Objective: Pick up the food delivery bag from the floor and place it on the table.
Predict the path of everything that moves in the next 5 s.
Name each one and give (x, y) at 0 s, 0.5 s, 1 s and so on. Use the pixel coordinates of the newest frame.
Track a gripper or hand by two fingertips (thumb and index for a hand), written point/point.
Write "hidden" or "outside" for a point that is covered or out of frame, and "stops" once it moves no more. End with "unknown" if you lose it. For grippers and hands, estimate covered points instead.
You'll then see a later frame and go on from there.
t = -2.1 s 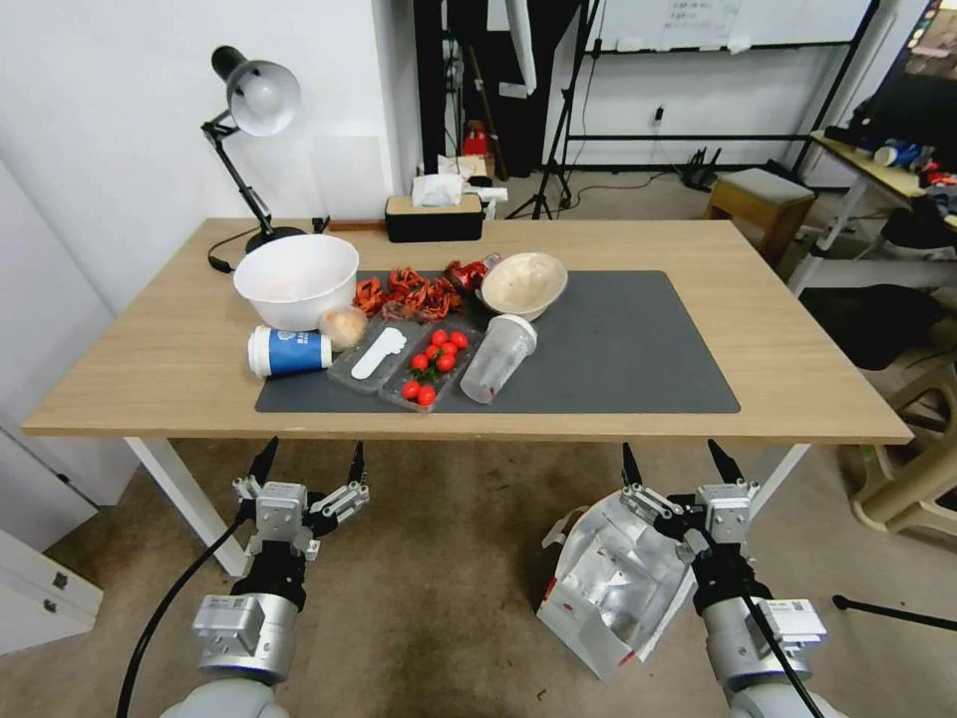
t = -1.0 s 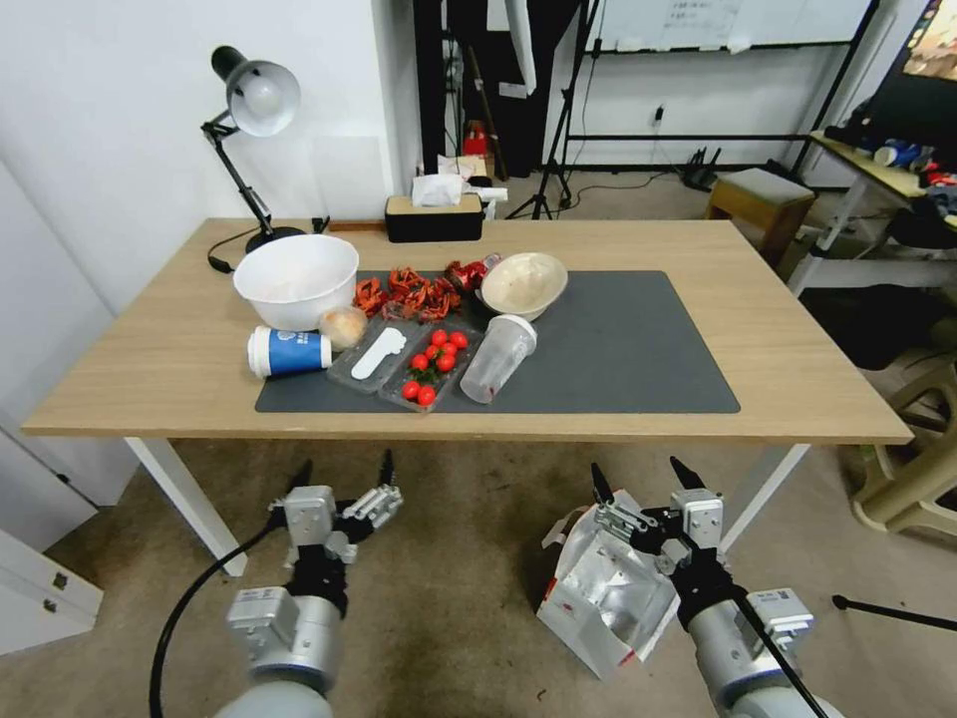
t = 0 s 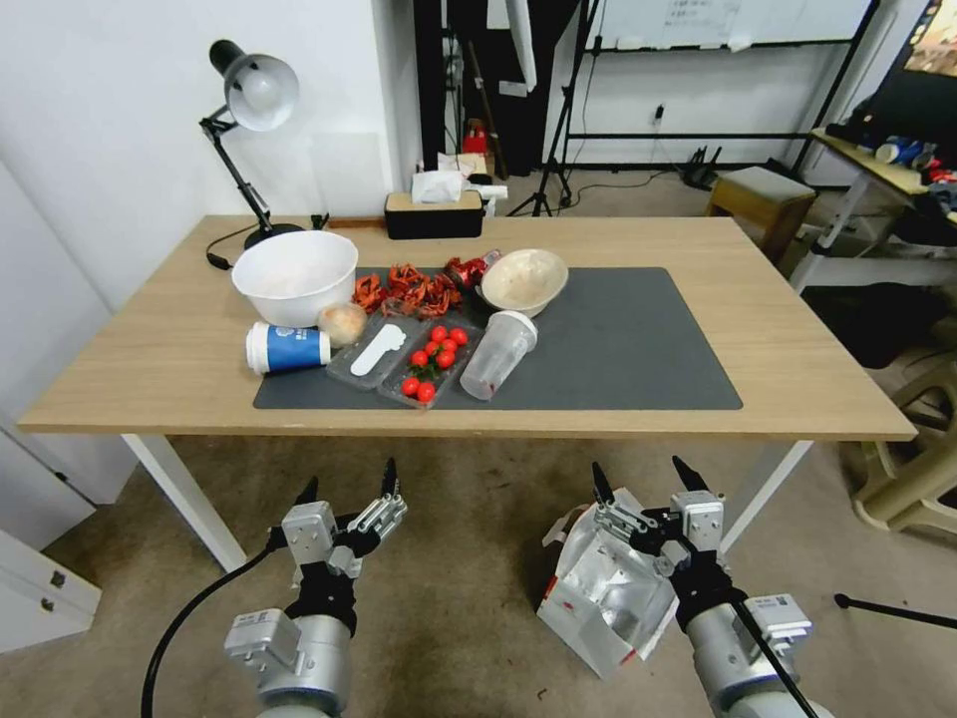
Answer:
red and white insulated delivery bag: (618, 579) (621, 576) (622, 571) (625, 567) (628, 563) (630, 560) (632, 556) (635, 551) (638, 547) (641, 543) (645, 539)

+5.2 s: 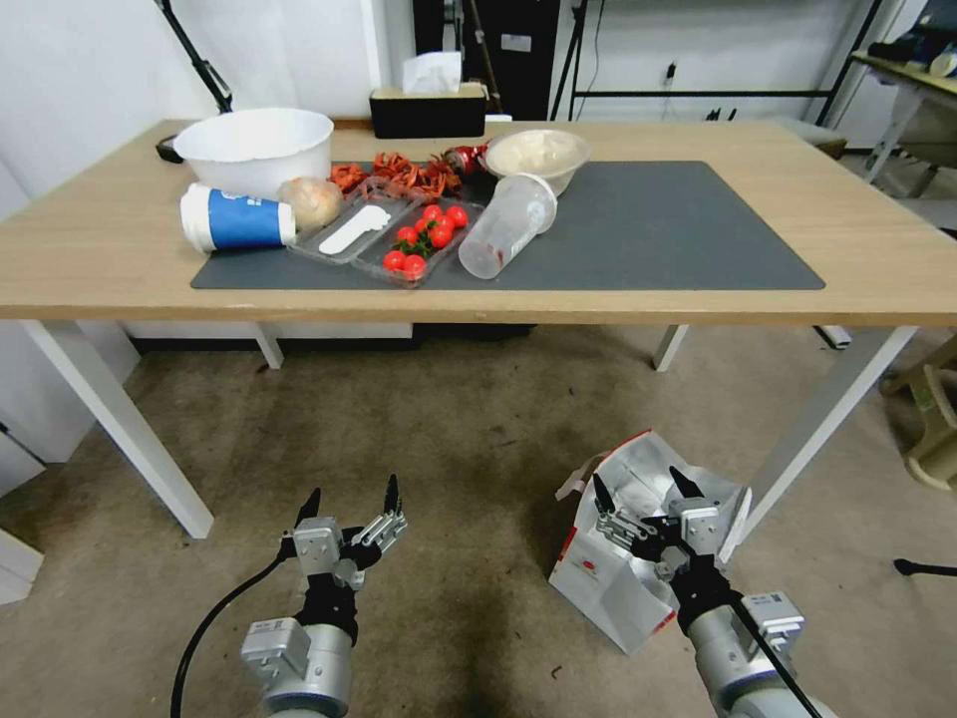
red and white insulated delivery bag: (646, 537) (650, 533) (653, 528) (657, 523) (660, 518) (665, 512) stops
robot's right gripper: (670, 469)/(596, 476) (670, 471)/(597, 477) (670, 471)/(597, 478) (670, 472)/(597, 478) (670, 474)/(596, 480) (670, 474)/(597, 481) (670, 475)/(597, 481) (673, 474)/(599, 480) (673, 474)/(599, 480) (749, 457)/(667, 460) (916, 507)/(808, 486)

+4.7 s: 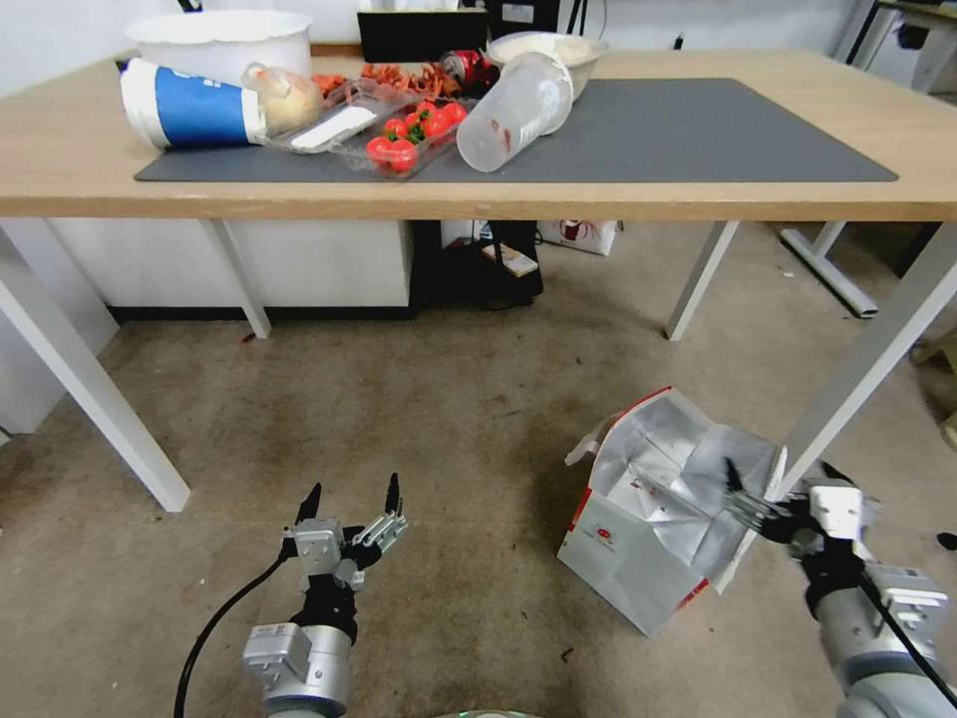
red and white insulated delivery bag: (668, 507) (668, 507) (668, 507) (669, 508) (672, 509) (673, 509) (664, 514) (625, 536) (645, 570) (653, 590) (636, 594)
robot's right gripper: (832, 469)/(737, 463) (901, 525)/(799, 502) (817, 542)/(731, 522) (774, 550)/(697, 532) (768, 556)/(697, 537) (744, 549)/(712, 540) (736, 540)/(736, 540) (690, 485)/(689, 485) (675, 455)/(675, 455) (665, 450)/(665, 450) (652, 438)/(652, 438)

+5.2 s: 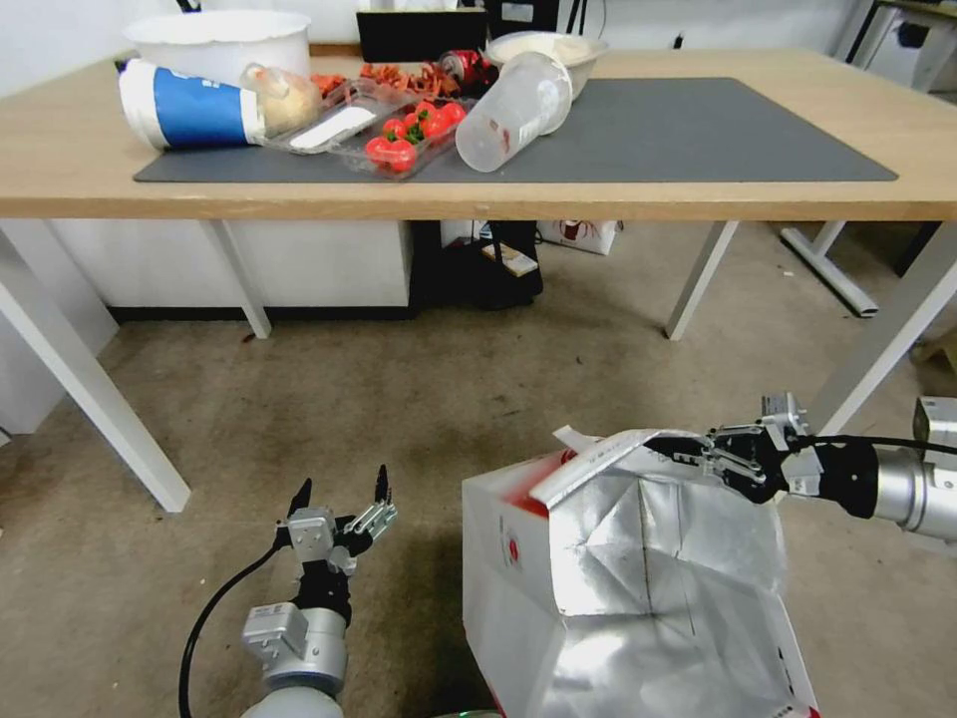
red and white insulated delivery bag: (631, 595) (628, 600) (625, 605) (624, 608) (624, 609) (624, 610) (624, 612) (621, 616) stops
robot's right gripper: (648, 443)/(648, 443) (640, 457)/(640, 457) (636, 462)/(636, 462) (636, 466)/(636, 466) (636, 466)/(636, 467) (637, 467)/(637, 467) (636, 471)/(636, 471) (632, 476)/(632, 476) (629, 479)/(629, 480) stops

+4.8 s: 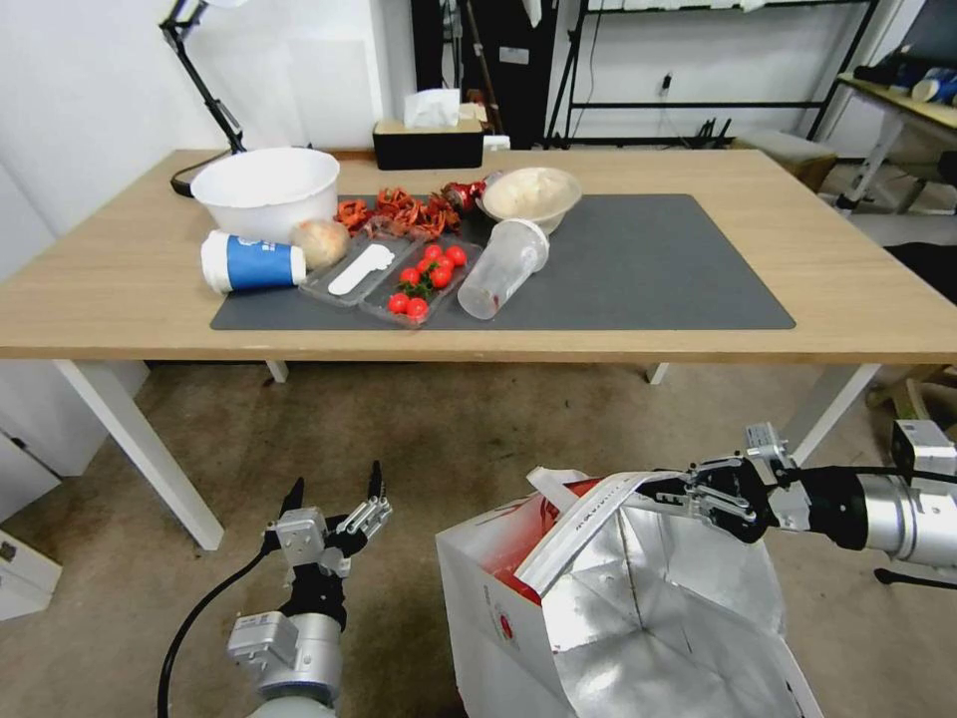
hand on the left: outside outside outside outside outside outside outside outside (771, 45)/(766, 56) (763, 49)/(758, 62) (822, 49)/(818, 63)
hand on the right: outside outside outside outside outside outside outside (841, 46)/(837, 57) (821, 55)/(820, 66) (791, 51)/(791, 61) outside

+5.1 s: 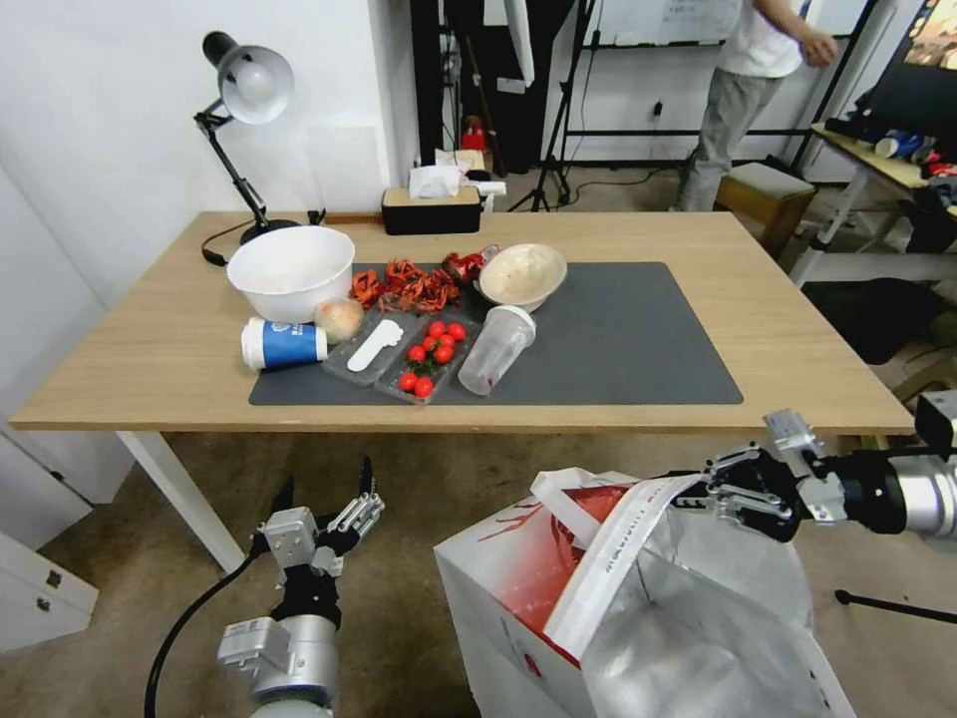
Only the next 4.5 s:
red and white insulated delivery bag: (632, 625) (659, 607) (673, 556) (639, 389) (710, 202) (770, 214) (755, 262) (735, 259) stops
hand on the left: (834, 49)/(830, 63) (873, 99)/(870, 111) (864, 78)/(867, 87) (864, 96)/(861, 109) outside outside (873, 99)/(867, 111) (875, 75)/(872, 88) outside outside
robot's right gripper: (644, 491)/(644, 491) (660, 449)/(660, 449) (677, 392)/(677, 392) (703, 256)/(703, 257) (847, 89)/(847, 89) (930, 133)/(930, 133) (887, 172)/(887, 172) (842, 202)/(842, 202) (831, 206)/(831, 206) (828, 207)/(823, 202)

